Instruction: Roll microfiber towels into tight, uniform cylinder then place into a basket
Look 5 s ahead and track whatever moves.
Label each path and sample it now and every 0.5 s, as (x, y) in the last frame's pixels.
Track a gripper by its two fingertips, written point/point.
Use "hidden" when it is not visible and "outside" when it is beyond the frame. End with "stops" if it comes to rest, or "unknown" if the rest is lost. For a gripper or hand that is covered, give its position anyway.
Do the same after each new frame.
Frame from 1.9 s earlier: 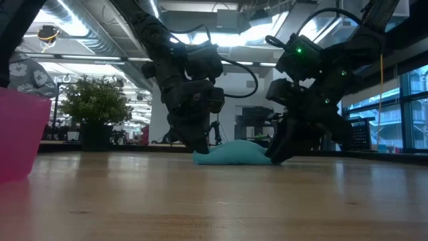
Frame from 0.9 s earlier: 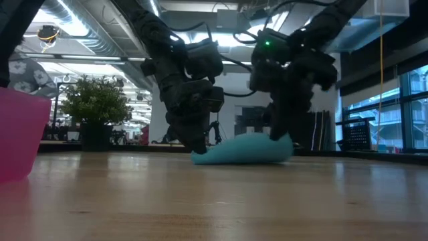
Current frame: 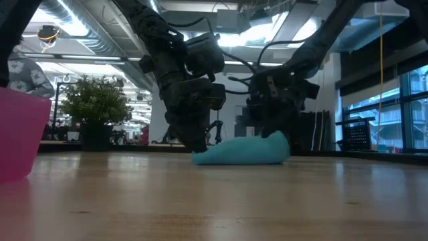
teal microfiber towel: (245, 150) (241, 151) (235, 151) (227, 152) (223, 153) (220, 151) (220, 152) (218, 150) (216, 149) (217, 151) (219, 152)
robot's left gripper: (197, 167)/(197, 167) (198, 167)/(198, 167) (199, 167)/(199, 167) (201, 167)/(201, 167) (203, 163)/(203, 163) (205, 142)/(205, 142) (192, 153)/(192, 153) (190, 148)/(194, 146) (194, 113)/(196, 112) (203, 135)/(202, 137) (196, 163)/(195, 167)
robot's right gripper: (265, 137)/(265, 137) (266, 134)/(266, 134) (255, 140)/(255, 140) (247, 145)/(247, 145) (242, 153)/(243, 153) (247, 162)/(247, 162) stops

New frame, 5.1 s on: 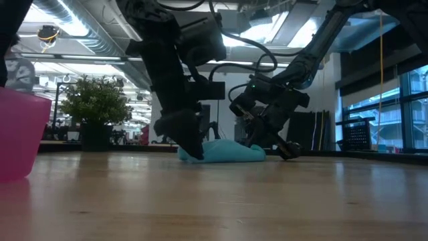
teal microfiber towel: (220, 152) (218, 151) (217, 150) (218, 150) (219, 151) (220, 150) (223, 150) (227, 150) (231, 151) (232, 151) (227, 150)
robot's left gripper: (195, 166)/(194, 170) (196, 162)/(196, 162) (202, 138)/(202, 138) (195, 142)/(195, 142) (192, 153)/(192, 153) (191, 154)/(191, 154) (190, 159)/(190, 159) (189, 163)/(189, 163) (199, 157)/(199, 157) (199, 156)/(199, 156) (195, 153)/(197, 149)
robot's right gripper: (247, 162)/(247, 162) (248, 162)/(248, 162) (249, 163)/(249, 163) (250, 163)/(250, 164) (243, 159)/(245, 160) (242, 135)/(246, 140) (268, 95)/(270, 99) (280, 53)/(277, 57) stops

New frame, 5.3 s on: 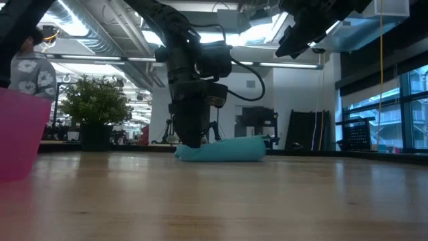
teal microfiber towel: (223, 150) (217, 150) (217, 150) (218, 149) (218, 148) (218, 148) (216, 146) (195, 116) (162, 68) (128, 20) (26, 21)
robot's left gripper: (194, 153)/(198, 146) (198, 125)/(203, 116) (218, 134)/(222, 129) (218, 151)/(222, 147) (219, 159)/(224, 158) (219, 159)/(224, 157) (222, 158)/(224, 158) (217, 159)/(217, 159) (193, 114)/(193, 114) (142, 31)/(142, 30) outside
robot's right gripper: (280, 51)/(277, 54) (279, 49)/(276, 53) (278, 48)/(275, 52) (277, 47)/(273, 51) (276, 46)/(273, 50) (276, 46)/(273, 50) (276, 46)/(273, 50) (276, 46)/(273, 50) (276, 46)/(273, 50) (273, 43)/(270, 47) (275, 12)/(270, 18)

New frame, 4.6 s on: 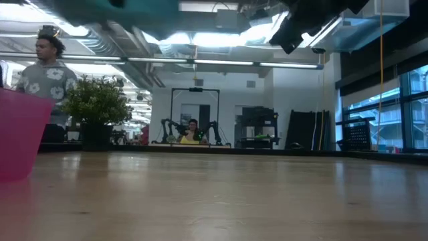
teal microfiber towel: (122, 10) (2, 23) hidden hidden hidden hidden hidden hidden hidden hidden hidden
robot's left gripper: (124, 17)/(124, 16) outside outside outside outside outside outside outside outside outside outside
robot's right gripper: (274, 40)/(271, 44) (276, 11)/(271, 17) (278, 7)/(272, 13) stops

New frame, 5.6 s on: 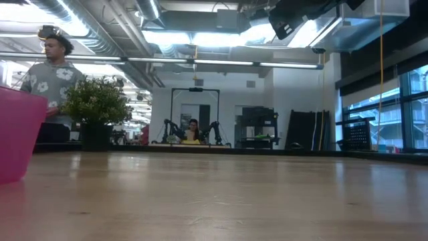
robot's left gripper: outside outside outside outside outside outside outside (104, 3)/outside outside (165, 20)/(174, 8) (158, 33)/(159, 32)
robot's right gripper: (278, 7)/(272, 13) (278, 7)/(272, 13) (278, 7)/(272, 13) (278, 7)/(272, 13) (278, 7)/(272, 13) (276, 9)/(270, 14) (274, 7)/(269, 13) (268, 0)/(265, 6) outside outside outside

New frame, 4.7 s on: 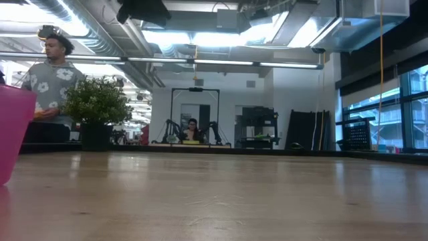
robot's left gripper: (167, 23)/(172, 17) (155, 44)/(155, 44) (136, 49)/(136, 49) (116, 47)/(116, 47) (107, 62)/(107, 62) (112, 68)/(112, 67) stops
robot's right gripper: outside outside outside (340, 29)/(340, 29) (342, 44)/(342, 44) (341, 48)/(339, 49) stops

